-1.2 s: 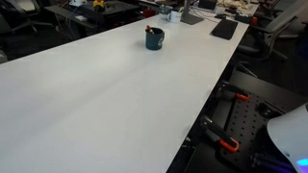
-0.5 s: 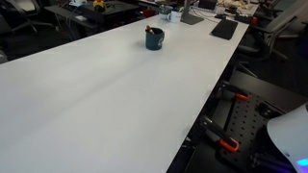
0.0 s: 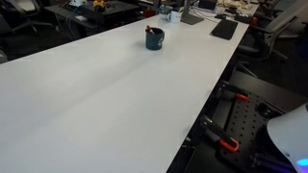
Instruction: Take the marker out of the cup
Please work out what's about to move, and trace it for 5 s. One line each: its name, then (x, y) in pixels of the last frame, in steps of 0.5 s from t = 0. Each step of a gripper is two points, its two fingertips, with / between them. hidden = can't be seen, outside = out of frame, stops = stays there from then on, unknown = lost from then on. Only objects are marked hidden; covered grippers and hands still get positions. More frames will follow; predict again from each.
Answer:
gripper: (177, 5)/(157, 6) outside outside/(154, 1) (171, 0)/(156, 5) (173, 11)/(161, 17) (170, 13)/(159, 20) (168, 14)/(158, 20) (166, 16)/(159, 22) (167, 18)/(159, 25) (161, 21)/(153, 29) (153, 24)/(148, 30)

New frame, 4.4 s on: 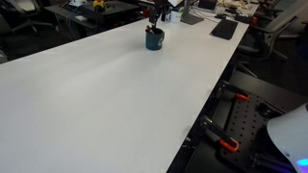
red and white marker: (153, 35) (153, 35) (153, 35) (152, 34) (152, 34) (150, 31) (144, 28) (137, 30) (131, 32) (128, 35) (123, 35)
gripper: (163, 20)/(155, 28) (154, 24)/(148, 30) (153, 24)/(147, 29) (149, 26)/(147, 28) (148, 28)/(146, 29) (145, 23)/(143, 23) (136, 17)/(134, 18) (128, 20)/(126, 21) (125, 30)/(124, 31) (121, 31)/(120, 33) (116, 32)/(115, 33)

